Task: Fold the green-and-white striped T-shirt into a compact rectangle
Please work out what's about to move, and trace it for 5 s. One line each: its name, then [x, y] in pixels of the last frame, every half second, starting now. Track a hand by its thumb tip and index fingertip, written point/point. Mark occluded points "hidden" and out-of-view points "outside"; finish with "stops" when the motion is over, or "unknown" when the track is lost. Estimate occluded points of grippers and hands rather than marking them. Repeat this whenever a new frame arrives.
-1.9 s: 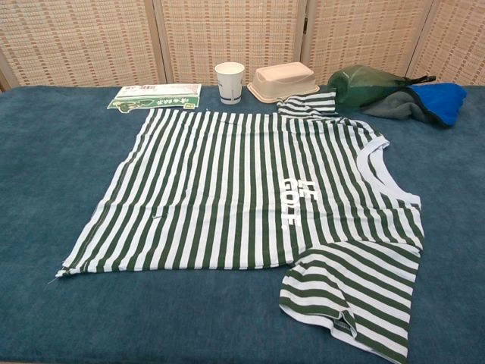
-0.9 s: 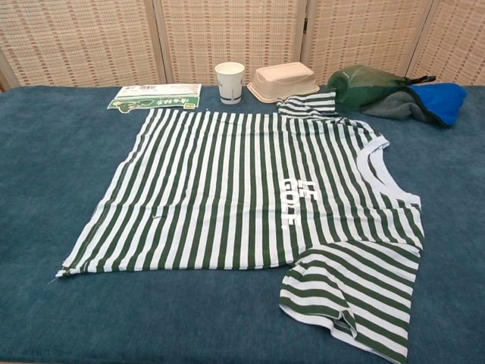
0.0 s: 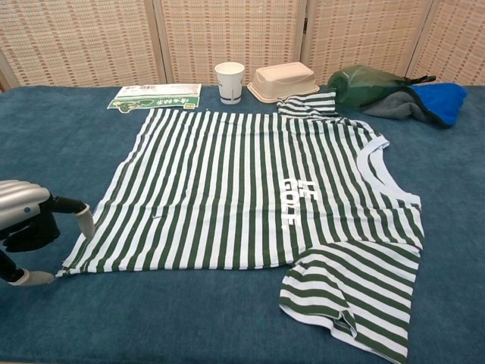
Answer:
left robot hand: [52, 278]/[89, 236] [67, 273]/[103, 233] [84, 265]/[113, 230] [98, 248]/[115, 230] [102, 230]/[111, 229] [102, 226]/[111, 225] [102, 225]/[111, 223] [103, 225]/[112, 223] [103, 226]/[112, 224] [97, 219]/[107, 215] [75, 209]/[86, 205]
right robot hand: outside outside outside outside outside [483, 216]/[468, 168] [442, 256]/[420, 226] [423, 265]/[402, 241] [407, 259]/[391, 246] [402, 247]/[393, 239] [415, 237]/[404, 229]

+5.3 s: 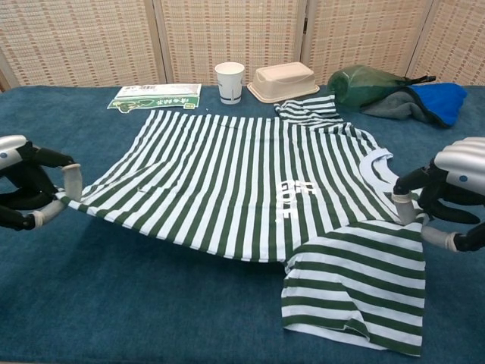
green-and-white striped T-shirt: [263, 202] [260, 209] [262, 226] [262, 232] [260, 221] [259, 213] [258, 203] [252, 196] [247, 192] [245, 189] [244, 187]
left robot hand: [63, 204]/[74, 199] [18, 216]/[26, 211] [0, 231]/[0, 225] outside [40, 204]/[49, 201] [85, 177]/[94, 175] [112, 162]/[119, 160] [122, 153]/[129, 152] [123, 151]/[131, 150] [123, 149]/[131, 148] [124, 146]/[131, 144]
right robot hand: [422, 232]/[409, 223] [449, 244]/[433, 234] [479, 258]/[462, 246] outside [466, 232]/[455, 221] [421, 199]/[411, 189] [389, 176]/[382, 167] [375, 164]/[370, 156] [366, 157]/[361, 149] [361, 153]/[356, 146] [360, 151]/[355, 144]

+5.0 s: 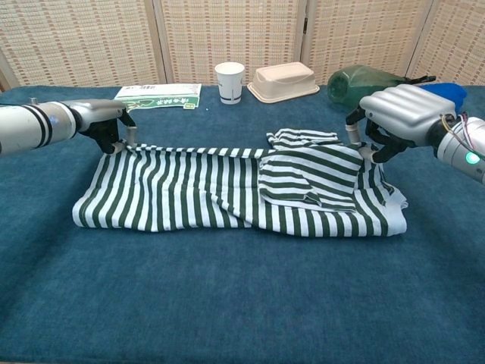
left robot hand: [124, 146]/[131, 144] [113, 152]/[133, 104] [95, 147]/[112, 95] [73, 149]/[92, 91] [60, 156]/[83, 94] [55, 162]/[79, 99] [44, 163]/[67, 98] [27, 169]/[52, 102] [13, 185]/[38, 116] [4, 198]/[31, 129] [1, 208]/[23, 140]
right robot hand: [360, 151]/[355, 144] [363, 148]/[350, 126] [362, 149]/[340, 108] [360, 179]/[341, 147] [357, 213]/[344, 194] [350, 210]/[343, 200] [346, 170]/[344, 165] [341, 115]/[340, 108] [333, 100]/[329, 95] [323, 109]/[315, 102] [317, 128]/[304, 117]

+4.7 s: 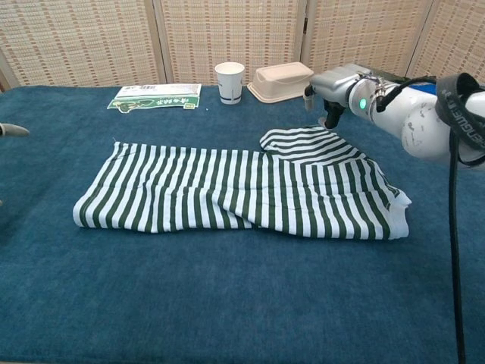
left robot hand: [2, 203]/[29, 133] [0, 211]/[20, 144] [0, 217]/[14, 153] [0, 220]/[13, 155] [0, 220]/[14, 155] [0, 220]/[15, 155] [0, 224]/[20, 162] [0, 225]/[20, 162] [0, 223]/[22, 159] [0, 215]/[28, 149] [13, 197]/[51, 131]
right robot hand: [320, 121]/[309, 110] [314, 132]/[301, 121] [313, 140]/[299, 129] [316, 140]/[306, 129] [314, 131]/[306, 120] [308, 130]/[299, 118] [330, 162]/[314, 151] [352, 207]/[312, 187] [341, 167]/[307, 143] [310, 172]/[282, 152] [306, 167]/[276, 148]

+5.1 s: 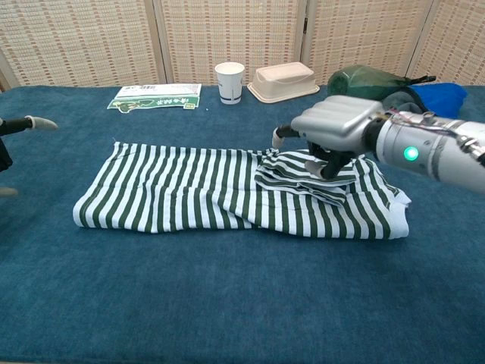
green-and-white striped T-shirt: [242, 192] [242, 192] [242, 192] [242, 192] [242, 192] [243, 191] [244, 191] [220, 191] [162, 192] [124, 192] [144, 190]
left robot hand: [17, 193]/[57, 127] [53, 174]/[86, 142] [83, 187]/[120, 158] [86, 186]/[124, 160] [96, 184]/[139, 159] [107, 177]/[128, 165] [115, 175]/[126, 170] [85, 171]/[95, 167] [21, 171]/[31, 167] [1, 164]/[5, 160] [42, 150]/[53, 146]
right robot hand: [306, 165]/[277, 146] [374, 127]/[333, 93] [404, 127]/[363, 90] [414, 130]/[374, 92] [422, 130]/[381, 92] [420, 133]/[380, 95] [421, 134]/[380, 96] [420, 135]/[379, 96] [418, 137]/[376, 97] [420, 135]/[378, 93] [433, 127]/[391, 84]

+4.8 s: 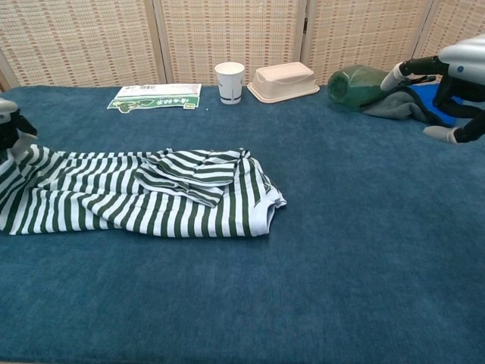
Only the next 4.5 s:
green-and-white striped T-shirt: [133, 191] [160, 188] [184, 187] [195, 189] [199, 190] stops
left robot hand: [5, 157]/[16, 154] [98, 140]/[107, 134] [174, 137]/[183, 129] [217, 150]/[227, 143] [239, 168]/[250, 158] [249, 175]/[287, 103] [187, 156]/[220, 81] [100, 152]/[124, 73] [24, 164]/[41, 80] outside
right robot hand: [424, 131]/[383, 89] [445, 120]/[403, 76] [456, 115]/[415, 71] [461, 117]/[420, 74] [466, 120]/[424, 78] [468, 120]/[427, 78] [479, 118]/[445, 73] [483, 118]/[455, 71] outside outside

